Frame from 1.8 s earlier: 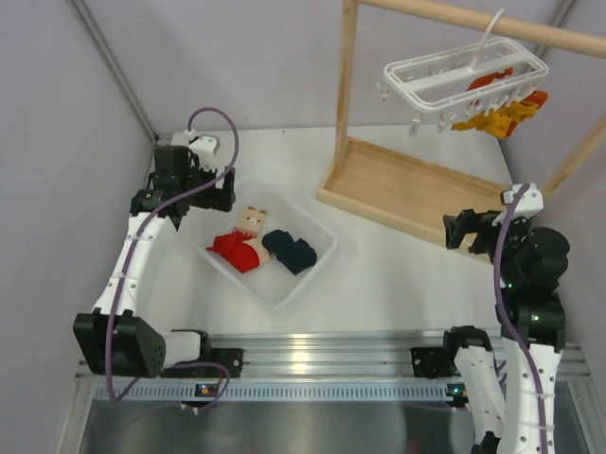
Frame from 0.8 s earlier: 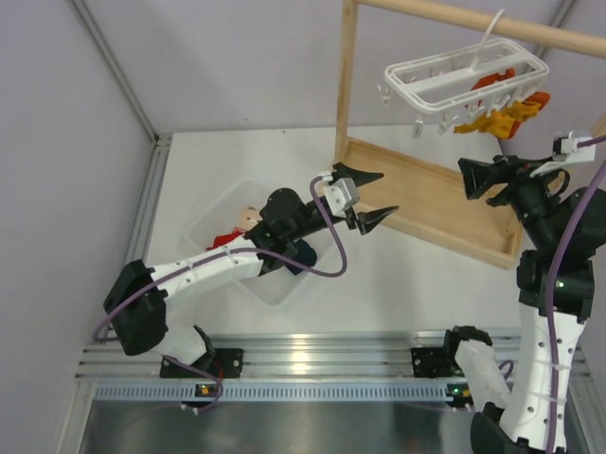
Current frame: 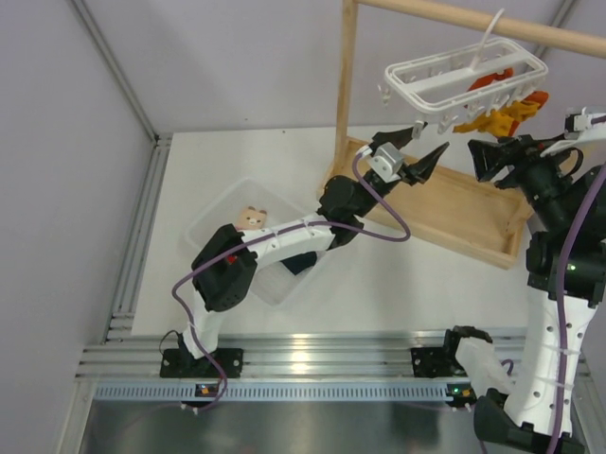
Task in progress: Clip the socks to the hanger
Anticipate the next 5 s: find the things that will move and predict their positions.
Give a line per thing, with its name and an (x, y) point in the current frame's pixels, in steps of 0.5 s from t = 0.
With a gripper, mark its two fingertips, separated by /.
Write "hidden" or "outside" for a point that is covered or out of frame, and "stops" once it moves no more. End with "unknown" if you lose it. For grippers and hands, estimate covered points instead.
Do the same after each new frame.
robot's left gripper: (427, 124)/(447, 142) (435, 122)/(456, 140) (445, 120)/(455, 129) (438, 117)/(441, 121) (442, 120)/(445, 124) (440, 122)/(443, 127) (441, 127)/(443, 131) (442, 124)/(444, 129) (434, 128)/(438, 134) (429, 125)/(435, 133) (433, 130)/(436, 140)
robot's right gripper: (474, 139)/(501, 137) (470, 136)/(495, 134) (469, 132)/(492, 129) (461, 124)/(477, 118) (456, 117)/(471, 108) (454, 132)/(477, 114) (446, 128)/(465, 113) (431, 119)/(448, 105) (436, 110)/(440, 108) (431, 113)/(435, 111) (432, 112)/(435, 110)

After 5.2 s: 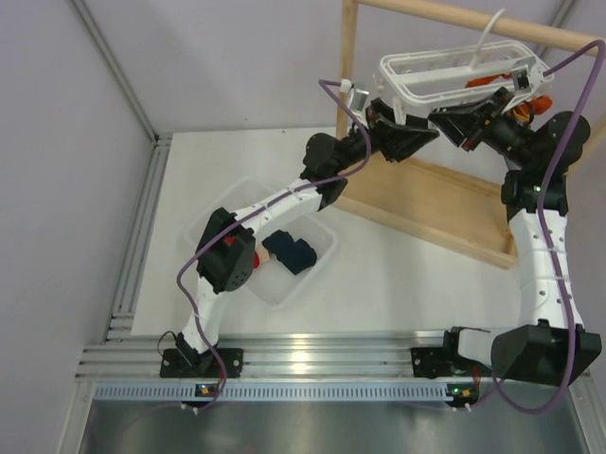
white clip hanger: (466, 75) (467, 76) (465, 75) (468, 75) (475, 71) (476, 74) (476, 74) (474, 74) (475, 78) stops
robot's left gripper: (433, 122)/(436, 131) (435, 113)/(437, 121) (436, 119)/(438, 126) (440, 121)/(441, 125) (440, 136)/(444, 140) (442, 132)/(446, 137) (441, 135)/(445, 140) (442, 137)/(444, 143) (445, 142)/(446, 148) (451, 146)/(451, 152) (452, 151)/(452, 156)
robot's right gripper: (432, 113)/(435, 111) (435, 109)/(437, 107) (434, 109)/(437, 107) (432, 112)/(443, 105) (445, 115)/(465, 111) (450, 120)/(466, 119) (443, 127)/(464, 122) (434, 144)/(448, 129) (428, 135)/(438, 121) (426, 144)/(437, 127) (414, 141)/(425, 123)

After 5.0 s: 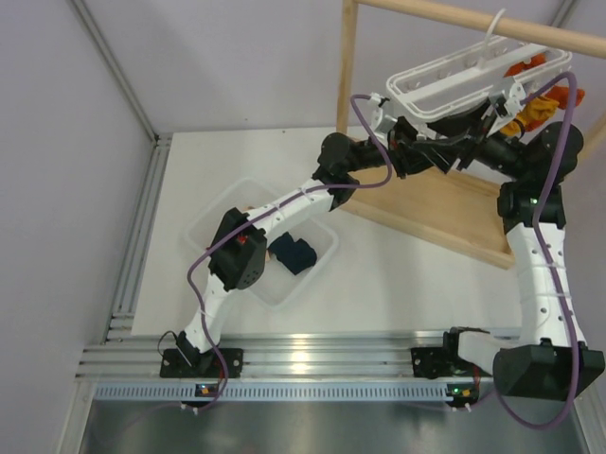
white clip hanger: (478, 79) (474, 78) (479, 77) (500, 78) (506, 78) stops
robot's left gripper: (452, 151)/(452, 156) (452, 149)/(452, 153) (416, 152)/(424, 168) (334, 146)/(345, 157) (408, 126)/(420, 141) (423, 121)/(430, 129) (422, 127)/(425, 131) (420, 127)/(423, 131) (339, 146)/(353, 159) (250, 195)/(263, 197) (245, 219)/(256, 220)
robot's right gripper: (414, 141)/(425, 123) (414, 130)/(418, 124) (423, 120)/(427, 118) (433, 117)/(437, 119) (424, 120)/(427, 122) (425, 116)/(428, 118) stops

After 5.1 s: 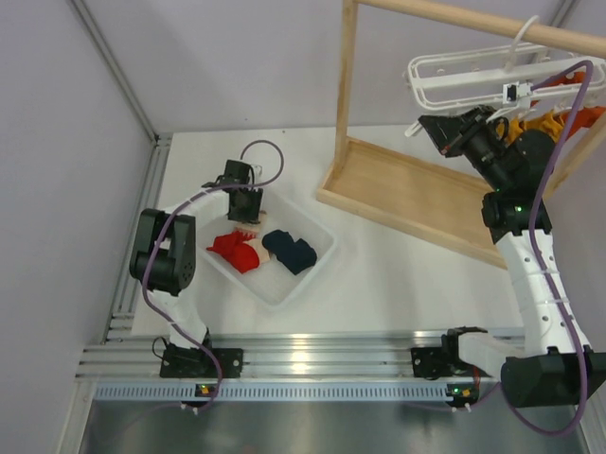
red and beige bear sock: (239, 232) (240, 222) (251, 193) (305, 179) (370, 181) (386, 169) (392, 165) (397, 166) (407, 163) stops
red and beige bear sock: (246, 253) (246, 248) (239, 237) stops
robot's left gripper: (245, 221)/(256, 222) (252, 217)/(252, 217) (242, 177)/(242, 177) (310, 151)/(310, 151) (377, 159)/(377, 159) (395, 140)/(395, 140) (400, 137)/(400, 137) (406, 137)/(407, 138) (396, 131)/(406, 146) (379, 95)/(394, 112) (384, 93)/(398, 108)
robot's right gripper: (423, 117)/(424, 117) (423, 118)/(424, 118) (422, 118)/(423, 118) (423, 114)/(424, 114) (421, 112)/(422, 112) (418, 112)/(419, 112) (417, 113)/(418, 113) (411, 117)/(417, 115) (422, 116)/(429, 114) (452, 113)/(459, 113) (458, 112)/(467, 111)

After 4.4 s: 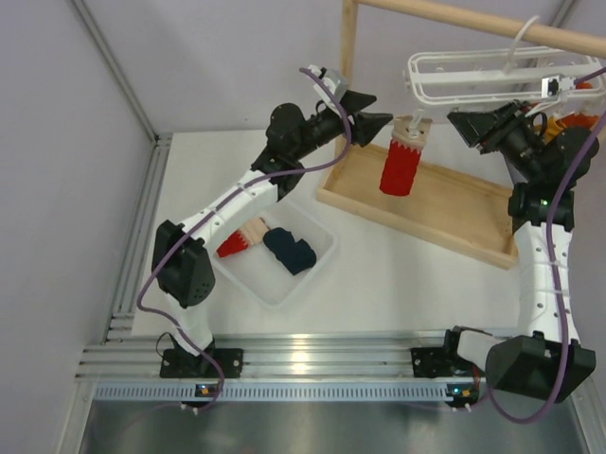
white clip hanger: (506, 79) (504, 80) (501, 80) (500, 80) (500, 80) (500, 81) (499, 81) (491, 78) (473, 72) (476, 74) (481, 77)
red and beige bear sock: (404, 156) (405, 161) (407, 164) (408, 164) (408, 164) (409, 167) (410, 170) (423, 177) (442, 185) (456, 196) (463, 195)
robot's left gripper: (376, 99)/(391, 116) (385, 91)/(399, 106) (373, 94)/(389, 111) (378, 76)/(390, 94) (390, 77)/(398, 97) (402, 84)/(408, 104) (405, 85)/(406, 89) (407, 98)/(408, 102) (408, 107)/(408, 112) (413, 120)/(413, 125) (430, 132)/(430, 138)
robot's right gripper: (451, 113)/(458, 113) (457, 111)/(466, 110) (457, 115)/(467, 113) (455, 117)/(468, 113) (455, 118)/(469, 112) (473, 110)/(485, 107) (517, 106)/(526, 107) (530, 87)/(536, 89) (509, 73)/(516, 74) (484, 54)/(493, 54) (507, 64)/(524, 64)

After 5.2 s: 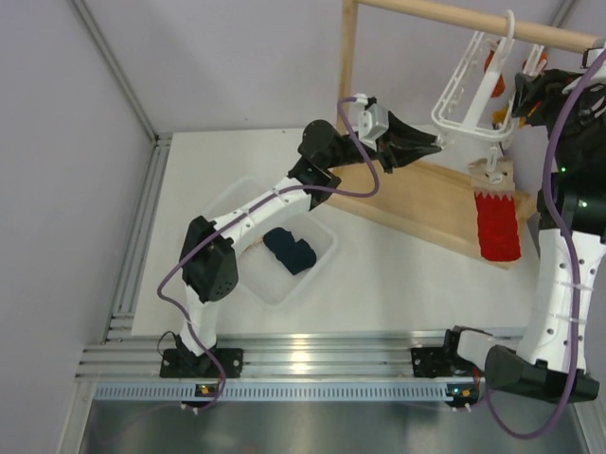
red and beige bear sock: (495, 209) (503, 207) (510, 205) (495, 202) (495, 197) (486, 190) stops
robot's left gripper: (439, 140)/(439, 146) (441, 143)/(442, 149) (458, 151)/(460, 157) (461, 151)/(463, 157) (462, 153)/(463, 158) (462, 153)/(464, 159) (459, 150)/(463, 162) (357, 141)/(368, 156) (252, 193)/(264, 199) (244, 221)/(253, 228) (250, 225)/(257, 230)
robot's right gripper: (522, 73)/(551, 70) (523, 98)/(554, 94) (514, 110)/(546, 105) (465, 152)/(489, 151) (465, 144)/(483, 145) (460, 145)/(473, 145) (464, 144)/(465, 144) (460, 142)/(462, 142) stops

